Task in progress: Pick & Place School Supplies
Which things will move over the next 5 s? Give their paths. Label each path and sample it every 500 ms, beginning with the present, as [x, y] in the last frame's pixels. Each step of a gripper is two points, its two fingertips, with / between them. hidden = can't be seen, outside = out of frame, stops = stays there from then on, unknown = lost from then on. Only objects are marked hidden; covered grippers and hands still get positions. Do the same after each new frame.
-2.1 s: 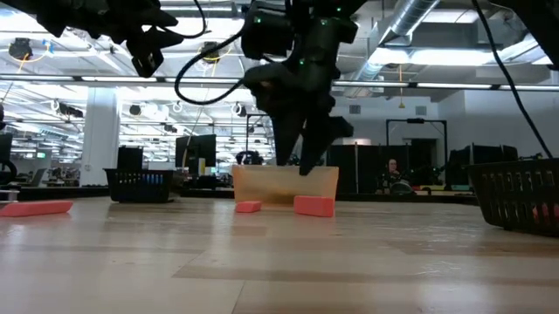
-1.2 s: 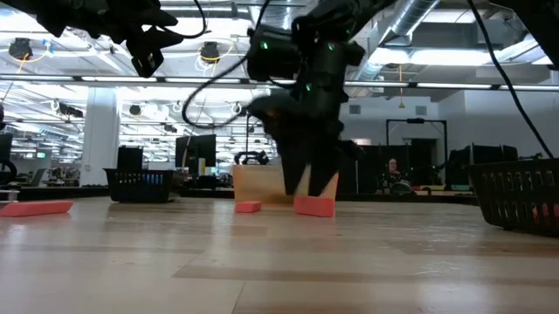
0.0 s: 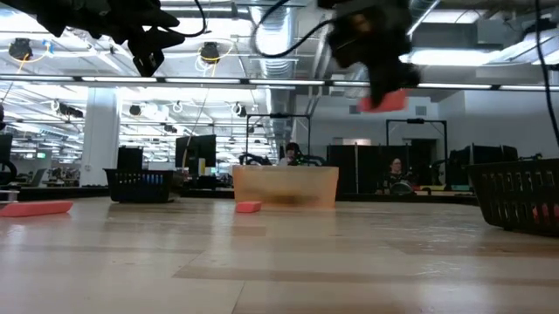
pink eraser: [383, 101] [503, 159] [531, 184] [537, 201] [542, 214] stops
robot's left gripper: [184, 41]/[180, 27] [185, 42]/[181, 27] [186, 43]/[182, 29] [211, 65]/[210, 58] [238, 135]/[238, 135] [244, 172]/[244, 172] [248, 172]/[248, 172] [260, 201]/[260, 201] [252, 184]/[252, 184] [247, 189]/[247, 189] [248, 202]/[248, 202]
robot's right gripper: [377, 111]/[379, 112] [532, 163]/[534, 164] [546, 178]/outside [420, 48]/[428, 74] [403, 43]/[407, 57] [401, 43]/[405, 57] [396, 34]/[399, 48] [395, 32]/[398, 46] [392, 26]/[395, 41] stops

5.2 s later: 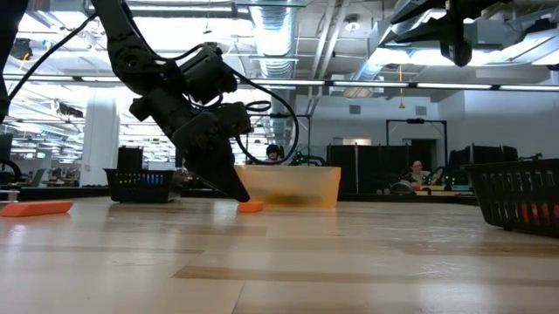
pink eraser: [251, 207] [245, 203] [245, 203] [255, 205] [265, 207] stops
robot's left gripper: [247, 202]/[247, 202] [224, 220]/[224, 220] [233, 214]/[233, 214] [235, 211]/[235, 211] [243, 203]/[243, 203] [266, 182]/[266, 182] [262, 187]/[262, 187] [258, 201]/[258, 201] [252, 217]/[252, 217] [259, 191]/[259, 190] [264, 188]/[264, 188]

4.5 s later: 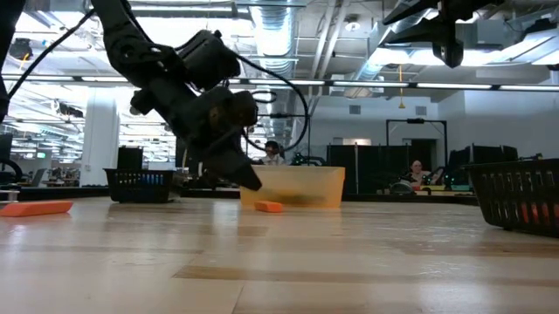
robot's left gripper: [259, 191]/[259, 190] [264, 188]/[264, 188] [264, 201]/[264, 201] [264, 206]/[264, 206] [259, 210]/[259, 210] [243, 223]/[243, 223] [250, 184]/[250, 184] [247, 155]/[249, 147] [247, 159]/[250, 150] [258, 179]/[259, 177] [282, 180]/[282, 180]
robot's right gripper: [384, 27]/[387, 42] [384, 27]/[387, 42] [384, 26]/[387, 41] [383, 25]/[386, 40] [383, 25]/[386, 40] [383, 25]/[387, 41] [384, 26]/[387, 41] [370, 78]/[373, 95] [319, 87]/[321, 104] [319, 67]/[321, 81] [329, 66]/[330, 79]

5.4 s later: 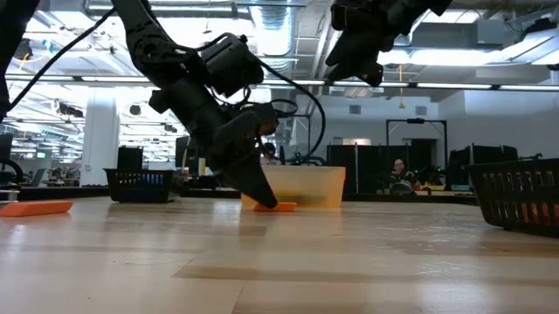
pink eraser: [275, 207] [275, 207] [275, 207] [275, 207] [276, 208] [276, 208] [272, 199] [283, 178] [299, 155] [315, 131] [386, 109]
robot's left gripper: [275, 205]/[275, 205] [282, 186]/[282, 186] [277, 195]/[277, 195] [276, 204]/[276, 203] [270, 212]/[271, 212] [277, 198]/[278, 198] [264, 200]/[269, 195] [263, 204]/[267, 199] [262, 221]/[263, 220] [296, 154]/[297, 152] [358, 119]/[358, 117]
robot's right gripper: [329, 66]/[330, 79] [329, 67]/[330, 79] [328, 66]/[330, 79] [328, 66]/[330, 79] [328, 66]/[330, 79] [329, 64]/[330, 78] [329, 62]/[330, 76] [327, 58]/[327, 73] [327, 58]/[328, 73] [321, 28]/[321, 44] outside

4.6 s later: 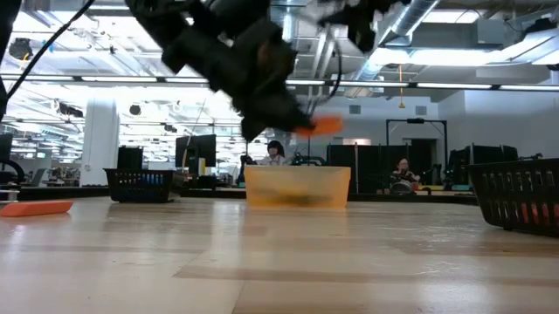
pink eraser: [318, 126] [402, 105] [487, 83] [523, 101] [532, 154] [525, 209] stops
robot's left gripper: [312, 133]/[312, 131] [374, 113]/[375, 111] [481, 88]/[483, 84] [550, 113]/[553, 108] [539, 123]/[545, 112] [535, 103]/[544, 86] [342, 64]/[347, 55] [165, 89]/[176, 80] [56, 135]/[57, 135] [70, 171]/[70, 171] [60, 186]/[60, 186]
robot's right gripper: [318, 6]/[318, 22] outside outside outside outside outside outside outside stops

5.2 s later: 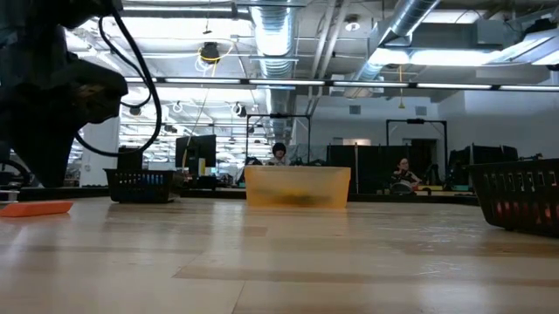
robot's left gripper: [58, 187]/[58, 187] [55, 203]/[55, 203] [122, 217]/[122, 217] [101, 191]/[101, 191] [61, 197]/[61, 197] [27, 215]/[27, 215] outside outside [43, 200]/[43, 200] [42, 211]/[42, 211] [54, 193]/[54, 193]

